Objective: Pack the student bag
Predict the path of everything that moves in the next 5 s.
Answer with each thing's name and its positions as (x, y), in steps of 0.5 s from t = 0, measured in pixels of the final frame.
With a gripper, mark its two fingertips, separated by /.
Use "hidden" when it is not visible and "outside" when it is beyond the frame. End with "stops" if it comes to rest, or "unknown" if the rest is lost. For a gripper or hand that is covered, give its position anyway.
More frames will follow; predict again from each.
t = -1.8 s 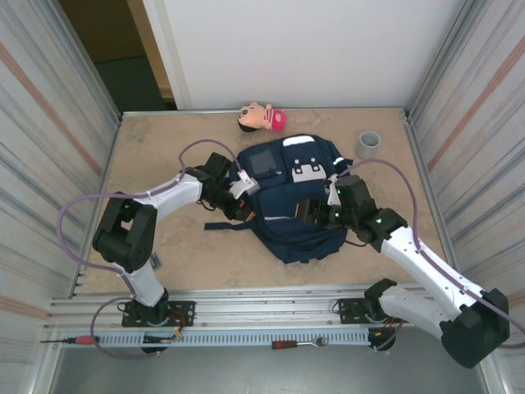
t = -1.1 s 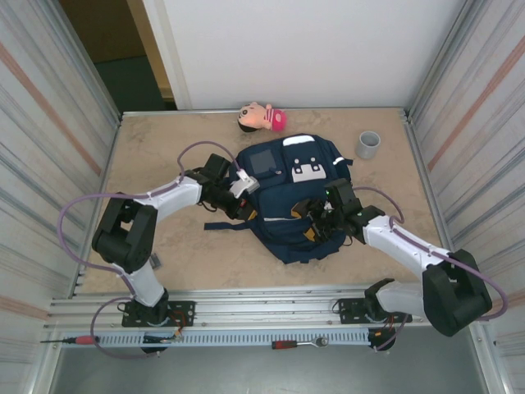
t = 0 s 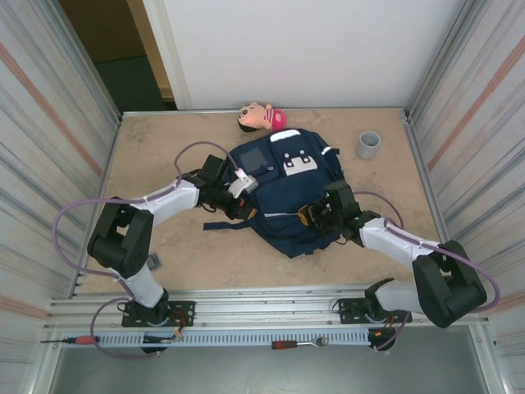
navy blue backpack: (288, 190) (279, 185) (280, 185) (281, 186) (277, 192) (273, 198) stops
robot's left gripper: (254, 214)/(254, 214) (268, 227)/(268, 227) (281, 230)/(287, 238) (261, 200)/(268, 229) (265, 204)/(268, 220) (264, 213)/(265, 215) (267, 215)/(267, 217) (267, 215)/(268, 216) (273, 217)/(275, 218) stops
robot's right gripper: (300, 214)/(300, 215) (298, 193)/(298, 193) (300, 192)/(300, 193) (297, 190)/(297, 190) (293, 196)/(293, 196) (292, 193)/(299, 196) (309, 207)/(319, 207) (294, 234)/(305, 230) (292, 237)/(305, 232) (290, 234)/(302, 230) (298, 229)/(299, 229)

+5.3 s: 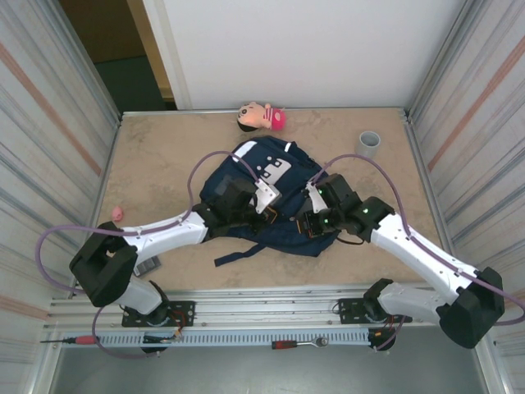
navy blue backpack: (270, 198) (267, 198) (266, 198) (266, 198) (267, 198) (264, 199) (263, 195) (263, 193) (262, 193) (262, 193) (258, 194)
robot's left gripper: (272, 211)/(273, 212) (270, 214)/(271, 215) (269, 216)/(270, 217) (268, 215)/(269, 217) (243, 211)/(261, 219) (218, 238)/(236, 231) (217, 221)/(233, 210) (211, 234)/(219, 218) (230, 230)/(235, 215) (238, 222)/(242, 210) (232, 215)/(233, 214)
robot's right gripper: (300, 226)/(301, 226) (293, 234)/(293, 234) (289, 233)/(291, 232) (287, 232)/(287, 232) (289, 232)/(290, 232) (274, 241)/(275, 241) (257, 236)/(257, 236) (248, 233)/(249, 233) (248, 235)/(248, 235) (248, 235)/(248, 235) (260, 235)/(260, 235)

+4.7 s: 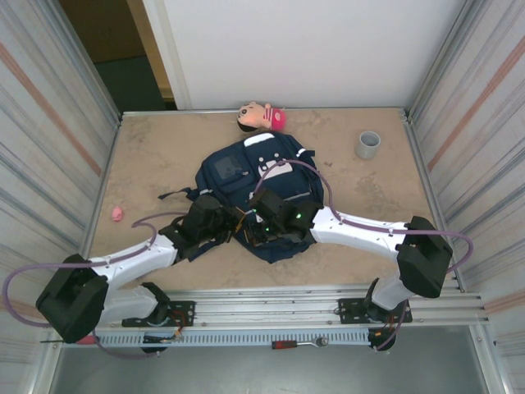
navy blue backpack: (262, 193) (254, 195) (253, 199) (257, 204) (252, 203) (248, 203) (248, 203) (249, 204) (251, 204) (255, 209) (256, 209)
robot's left gripper: (242, 217)/(243, 215) (225, 215)/(226, 214) (210, 213)/(215, 206) (223, 233)/(231, 221) (231, 230)/(231, 229) (209, 227)/(215, 219) (229, 202)/(244, 208) (274, 218)/(278, 236) (275, 222)/(276, 223) (274, 226)/(274, 227) (274, 230)/(274, 231)
robot's right gripper: (249, 236)/(249, 236) (276, 233)/(276, 232) (265, 246)/(265, 245) (262, 248)/(262, 247) (268, 243)/(268, 242) (288, 234)/(288, 234) (288, 235)/(289, 235) (288, 235)/(289, 235) (295, 226)/(296, 226) (307, 206)/(307, 206) (308, 205)/(309, 205)

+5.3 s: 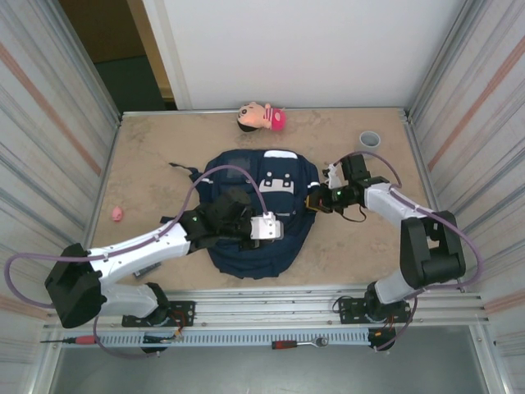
robot's left gripper: (275, 234)/(275, 235) (269, 221)/(270, 244) (257, 219)/(260, 243) (258, 214)/(264, 238) (258, 198)/(271, 221) (254, 176)/(273, 195) (257, 171)/(276, 188) (249, 168)/(269, 183) (238, 170)/(258, 184) (247, 181)/(260, 196) (259, 225)/(257, 250)
robot's right gripper: (308, 204)/(309, 204) (311, 193)/(325, 195) (301, 221)/(315, 222) (294, 224)/(308, 226) (281, 234)/(297, 238) (271, 229)/(288, 232) (269, 231)/(286, 235) (275, 231)/(292, 235) (296, 215)/(313, 221) (316, 208)/(331, 217) (308, 211)/(323, 218)

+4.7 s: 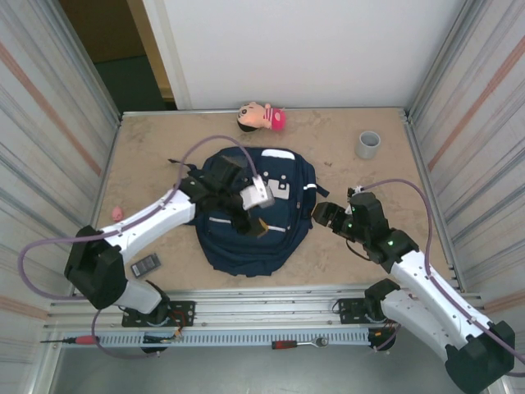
robot's left gripper: (261, 206)/(266, 228) (258, 222)/(256, 248) (259, 226)/(259, 235) (255, 218)/(255, 219) (248, 217)/(248, 217) (248, 218)/(248, 219) (248, 216)/(248, 217) stops
robot's right gripper: (315, 210)/(331, 218) (306, 208)/(320, 214) (301, 209)/(316, 214) (294, 211)/(309, 209) (292, 219)/(302, 205) (281, 215)/(285, 200) (281, 215)/(282, 209) (280, 215)/(281, 208) (289, 213)/(293, 200) (279, 210)/(281, 199) (280, 212)/(281, 209)

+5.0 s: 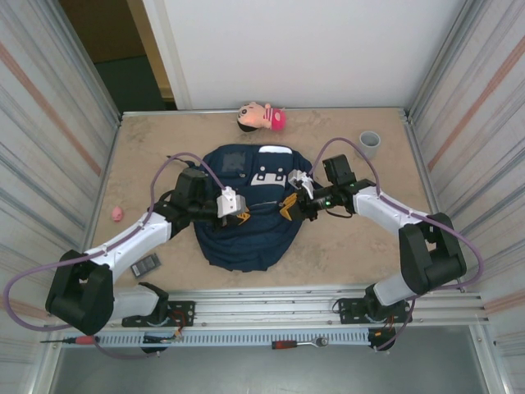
navy blue backpack: (249, 204) (251, 203) (253, 203) (257, 204) (257, 204) (257, 204) (261, 204) (264, 204) stops
robot's left gripper: (249, 214)/(249, 215) (250, 214)/(250, 215) (262, 214)/(265, 220) (227, 194)/(243, 195) (217, 220)/(230, 213) (225, 221)/(226, 221) (228, 219)/(229, 218) (229, 218)/(229, 217) (229, 211)/(230, 211) (230, 212)/(231, 211) (230, 214)/(241, 211)
robot's right gripper: (280, 212)/(281, 209) (281, 214)/(281, 213) (279, 227)/(280, 226) (295, 226)/(296, 226) (295, 228)/(295, 228) (293, 228)/(293, 228) (271, 239)/(272, 239) (242, 237)/(249, 235) (269, 229)/(279, 214) (271, 226)/(274, 215) (273, 217)/(273, 216)

